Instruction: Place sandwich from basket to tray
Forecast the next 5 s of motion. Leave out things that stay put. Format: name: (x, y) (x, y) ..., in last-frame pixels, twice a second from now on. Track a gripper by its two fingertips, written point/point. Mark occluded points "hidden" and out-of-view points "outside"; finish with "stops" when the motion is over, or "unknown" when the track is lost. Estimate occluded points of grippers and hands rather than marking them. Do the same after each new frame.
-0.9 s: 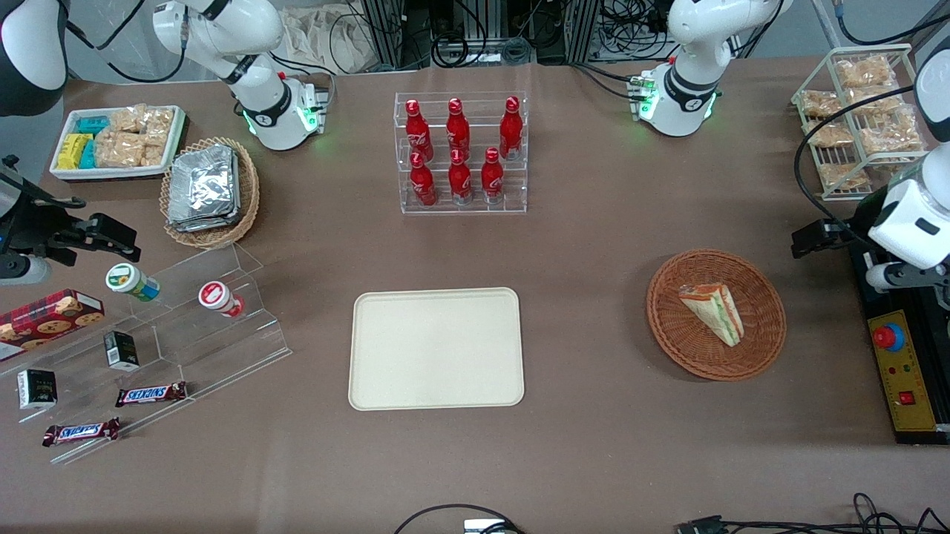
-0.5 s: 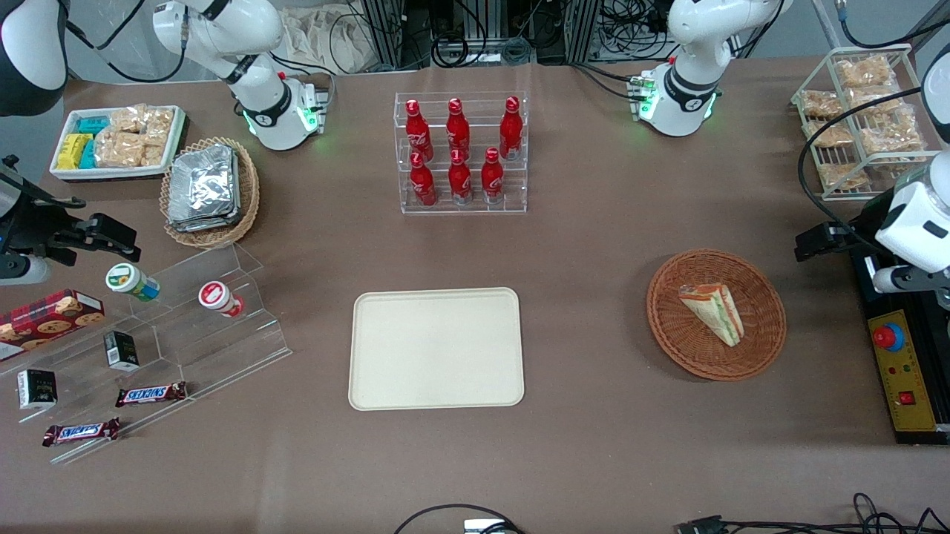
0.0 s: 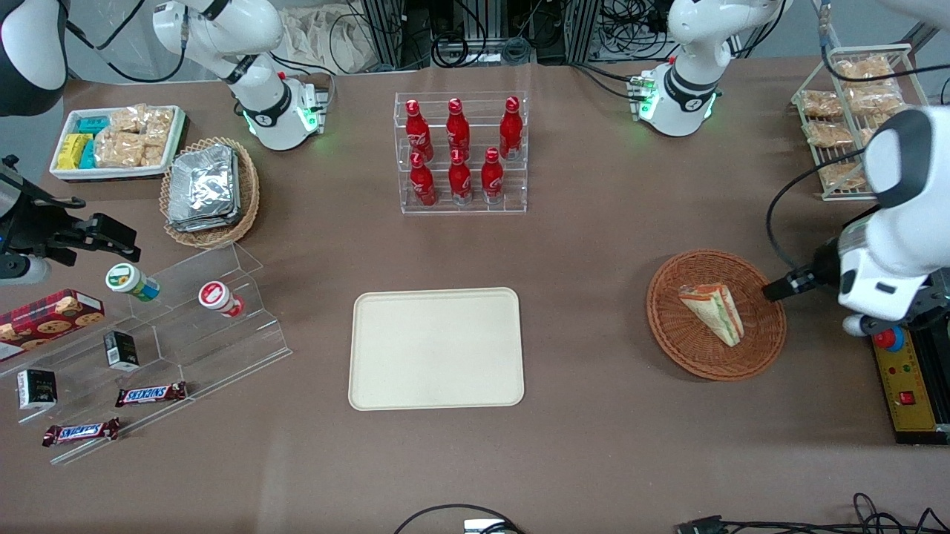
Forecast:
wrapped triangular sandwich: (714, 311) (714, 311) (714, 311) (714, 311) hidden hidden hidden hidden hidden hidden (493, 340)
gripper: (765, 293)/(809, 272) (721, 317)/(748, 287) (709, 324)/(733, 293) (707, 324)/(728, 299) (727, 324)/(736, 316) (708, 312)/(716, 310) (560, 302)/(567, 302) (513, 321)/(519, 321) (506, 331)/(512, 331) (493, 335)/(499, 335) (488, 339)/(505, 339)

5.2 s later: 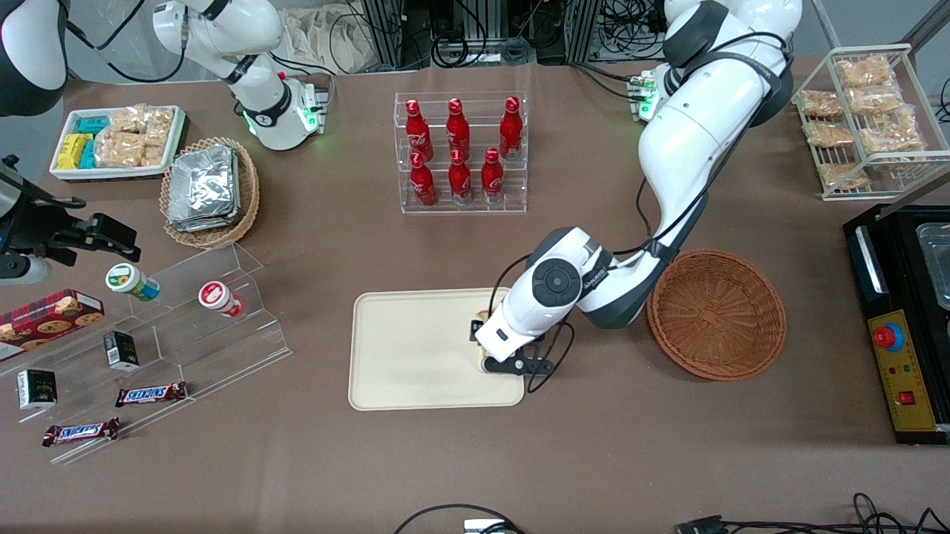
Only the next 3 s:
gripper: (482, 340)/(511, 342) (526, 313)/(571, 314) (591, 234)/(640, 233) (686, 225)/(743, 220) (777, 239)/(833, 227) (797, 236)/(855, 229) (796, 238)/(854, 235)

